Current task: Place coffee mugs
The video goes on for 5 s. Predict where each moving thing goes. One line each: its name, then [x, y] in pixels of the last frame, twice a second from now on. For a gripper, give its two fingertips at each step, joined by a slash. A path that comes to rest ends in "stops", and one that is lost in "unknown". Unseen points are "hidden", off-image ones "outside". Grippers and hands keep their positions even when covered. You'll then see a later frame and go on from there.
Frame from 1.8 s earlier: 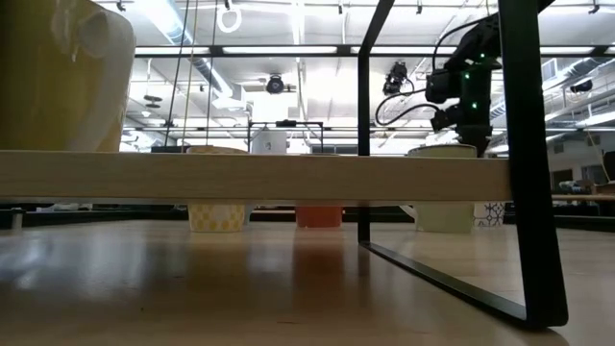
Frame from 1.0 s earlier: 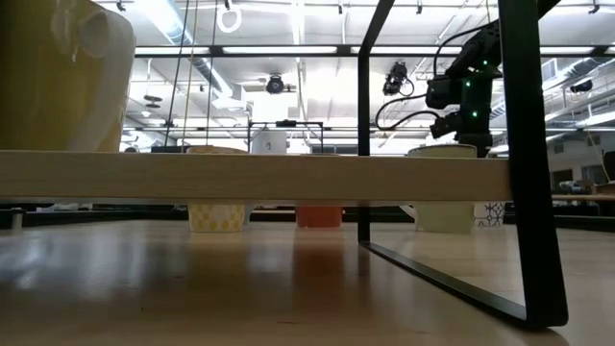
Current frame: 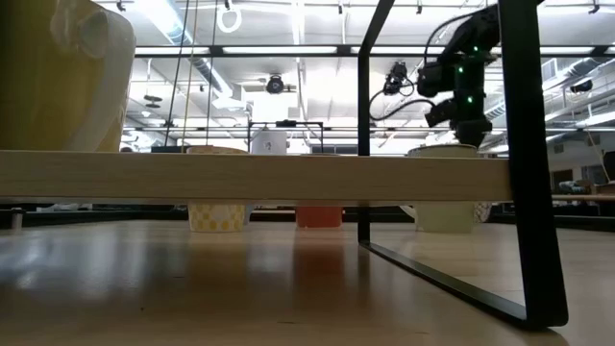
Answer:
white mug with blue pattern: [467, 188] [447, 149] [403, 108] [338, 157] [297, 200] [300, 200] [301, 200] stops
white mug with yellow flowers: [216, 188] [216, 188] [216, 188] [209, 188] [200, 188] stops
pale green mug: [443, 188] [443, 188] [443, 188] [466, 187] [483, 186] stops
red cup: [319, 190] [319, 190] [319, 190] [310, 191] [302, 191] stops
robot's left gripper: outside outside outside outside outside [157, 7]/outside [256, 29]/[262, 16] [295, 86]/[298, 85] [299, 142]/[301, 147] [294, 157]/[297, 166] [288, 169]/[292, 177]
robot's right gripper: [467, 166]/[467, 166] [443, 118]/[442, 118] [401, 77]/[401, 77] [373, 41]/[372, 41] [381, 61]/[381, 61] [369, 59]/[369, 59] [361, 51]/[356, 54] [380, 43]/[375, 52] [429, 27]/[422, 37] [457, 44]/[450, 55] [460, 58]/[452, 67]

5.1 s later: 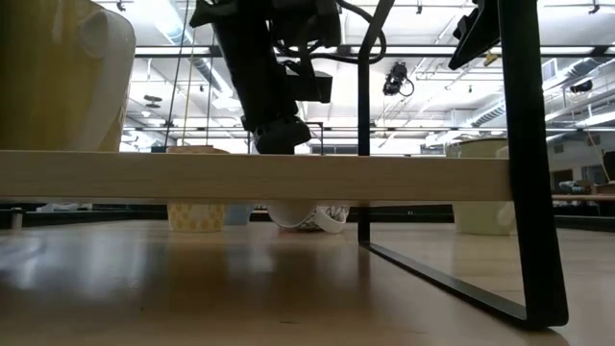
white mug with blue pattern: [304, 196] [315, 195] [314, 193] [305, 177] [294, 158] [261, 85] [216, 8] [167, 0] [160, 0] [135, 0] [102, 2]
robot's left gripper: [288, 171]/[292, 179] [292, 186]/[296, 192] [296, 187]/[296, 188] [294, 182]/[295, 183] [273, 147]/[273, 147] [232, 86]/[233, 85] outside outside outside outside outside

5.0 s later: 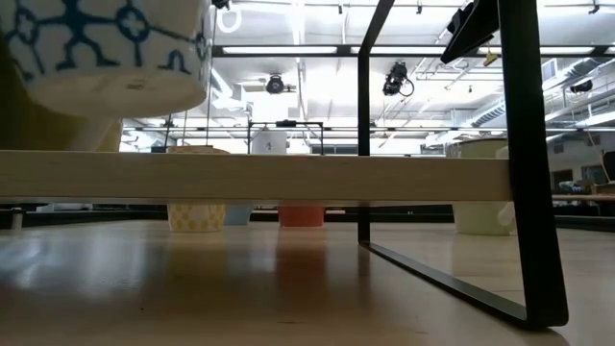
white mug with blue pattern: [104, 0] [80, 33] [68, 50] stops
white mug with yellow flowers: [197, 188] [197, 188] [197, 188] [197, 188] [197, 188] [197, 188] [197, 188] [197, 188] [197, 188] [197, 188] [209, 179]
robot's left gripper: outside outside outside outside outside [204, 13]/outside [227, 84]/[231, 79] [205, 135]/[202, 133] [208, 165]/[207, 166] [206, 167]/[206, 166] [208, 158]/[208, 158]

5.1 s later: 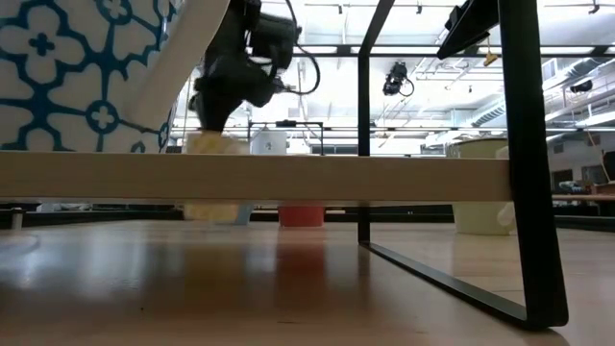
white mug with yellow flowers: [212, 177] [256, 89] [224, 65] [216, 81] [204, 97] [193, 97] stops
robot's left gripper: [214, 148]/[214, 148] [237, 75]/[237, 75] [201, 47]/[201, 47] [188, 50]/[188, 50] [180, 69]/[180, 68] [167, 69]/[171, 66] [166, 71]/[174, 63] [173, 75]/[188, 58] [183, 66]/[200, 47] [255, 5]/outside outside
robot's right gripper: [447, 47]/[439, 57] [447, 47]/[439, 57] [447, 47]/[439, 57] [447, 46]/[439, 56] [446, 45]/[438, 55] [446, 45]/[438, 55] [446, 45]/[438, 55] [446, 45]/[438, 55] [446, 46]/[438, 55] [444, 45]/[436, 55] [478, 93]/[476, 99]

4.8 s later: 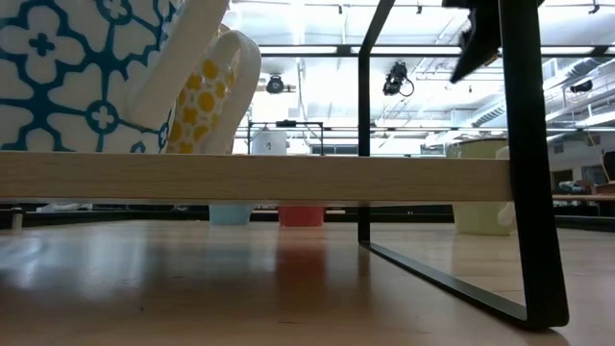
pale green mug: [483, 186] [483, 186] [485, 186] [493, 186] [505, 185] [430, 111] [319, 82] [241, 108] [241, 145] [241, 182] [239, 182]
robot's left gripper: outside outside outside outside outside outside [107, 43]/[95, 21] [106, 65]/[97, 47] [114, 56]/[105, 36] [118, 52]/[110, 31] [118, 51]/[110, 30]
robot's right gripper: [458, 75]/[454, 83] [492, 107]/[496, 110] [497, 145]/[503, 146] [504, 167]/[509, 168] [507, 169]/[509, 170] [437, 109]/[438, 110] [333, 78]/[335, 80] [255, 97]/[256, 99] [251, 156]/[253, 157] stops

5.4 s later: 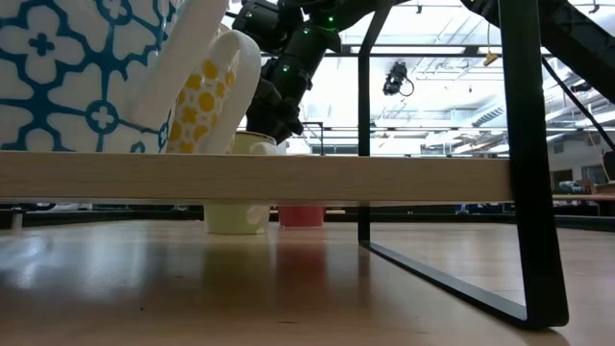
pale green mug: [237, 183] [237, 183] [237, 183] [237, 183] [237, 183] [237, 183] [237, 183] [236, 183] [233, 182] [232, 169] [234, 149]
robot's left gripper: [118, 51]/[110, 30] [118, 51]/[110, 30] [118, 51]/[110, 30] [121, 51]/[113, 31] [194, 19]/outside [227, 88]/[237, 73] [232, 141]/[242, 132] [224, 170]/[235, 165] [224, 173]/[228, 171] [226, 170]/[228, 169] [235, 112]/[236, 111]
robot's right gripper: [246, 155]/[251, 159] [244, 155]/[254, 160] [251, 94]/[260, 104] [323, 21]/[326, 36] [372, 74]/[376, 84] [372, 92]/[377, 103] stops

